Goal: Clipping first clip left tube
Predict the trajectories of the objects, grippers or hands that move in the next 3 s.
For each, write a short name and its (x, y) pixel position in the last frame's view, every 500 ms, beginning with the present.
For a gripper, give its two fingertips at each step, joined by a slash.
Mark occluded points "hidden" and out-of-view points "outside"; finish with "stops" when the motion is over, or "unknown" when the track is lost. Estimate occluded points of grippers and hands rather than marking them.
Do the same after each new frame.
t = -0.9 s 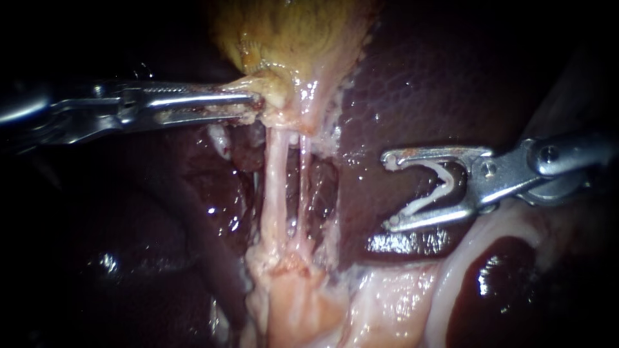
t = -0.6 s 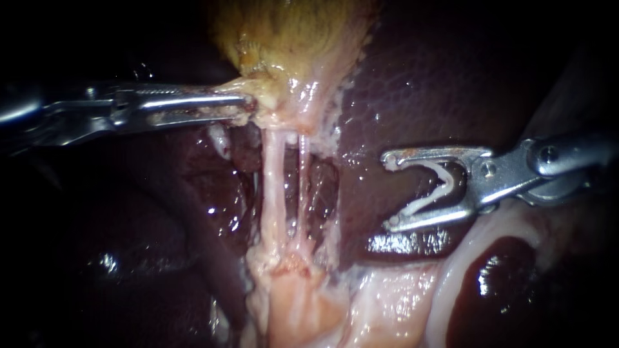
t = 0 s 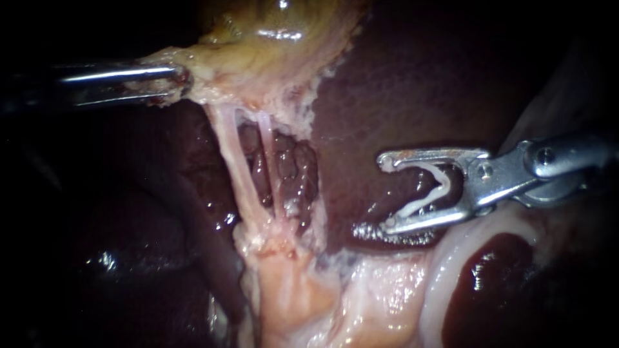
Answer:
white surgical clip: (424, 186) (346, 216) (285, 224) (274, 211) (249, 220) (234, 254) (227, 266)
thick pale pink duct: (239, 168) (238, 169) (234, 171) (236, 172) (236, 176) (227, 190) (223, 196)
thin pink artery: (272, 168) (271, 169) (270, 170) (268, 170) (269, 173) (267, 183) (264, 188)
left gripper: (188, 72)/(186, 91) (187, 75)/(185, 93) (187, 78)/(185, 96) (188, 79)/(186, 97) (190, 81)/(188, 98) (188, 86)/(186, 104) (187, 89)/(185, 108)
right gripper: (380, 161)/(382, 228) (305, 191)/(303, 262) (251, 199)/(243, 266) (242, 187)/(236, 251) (216, 198)/(211, 261) (200, 232)/(196, 295) (192, 251)/(187, 293)

